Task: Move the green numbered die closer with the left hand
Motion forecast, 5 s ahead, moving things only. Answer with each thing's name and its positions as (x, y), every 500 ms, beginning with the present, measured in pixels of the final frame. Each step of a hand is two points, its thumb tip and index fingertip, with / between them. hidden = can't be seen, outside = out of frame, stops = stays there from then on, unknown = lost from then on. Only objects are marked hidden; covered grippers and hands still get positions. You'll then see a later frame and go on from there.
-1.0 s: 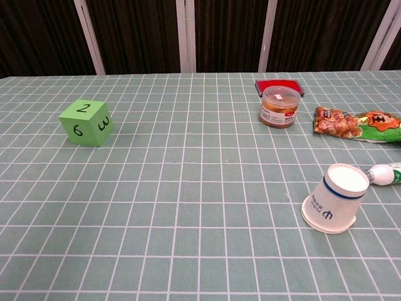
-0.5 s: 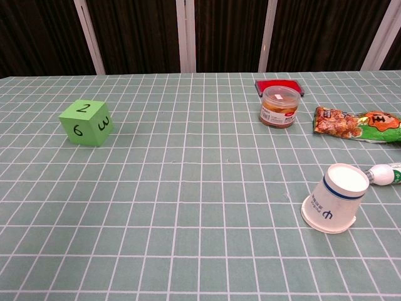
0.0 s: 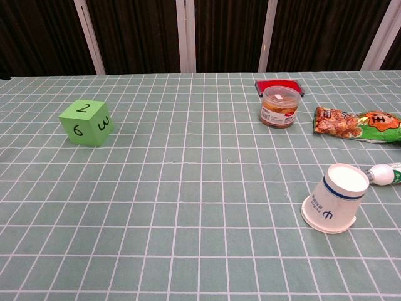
green numbered die: (87, 123) (87, 123) (87, 123) (87, 123) (87, 123) (87, 123) (84, 123) (69, 124) (56, 125) (40, 129) (26, 132)
left five-fingered robot hand: (0, 91)/(9, 78) (54, 96)/(80, 84) (81, 105)/(102, 103) (91, 108)/(110, 109) (93, 106)/(111, 108) (89, 103)/(106, 106) (87, 107)/(104, 109) (72, 106)/(88, 109) (55, 105)/(72, 109) (32, 106)/(50, 109) (4, 105)/(24, 110)

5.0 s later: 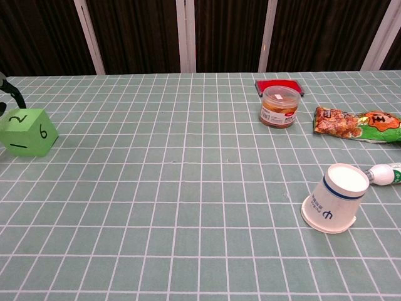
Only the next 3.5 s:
green numbered die: (26, 132) (19, 140) (16, 146) (18, 150) (28, 155) (36, 158) stops
left five-fingered robot hand: (4, 105)/(24, 110) (0, 114)/(8, 118) outside outside outside (0, 160)/(7, 166) outside outside

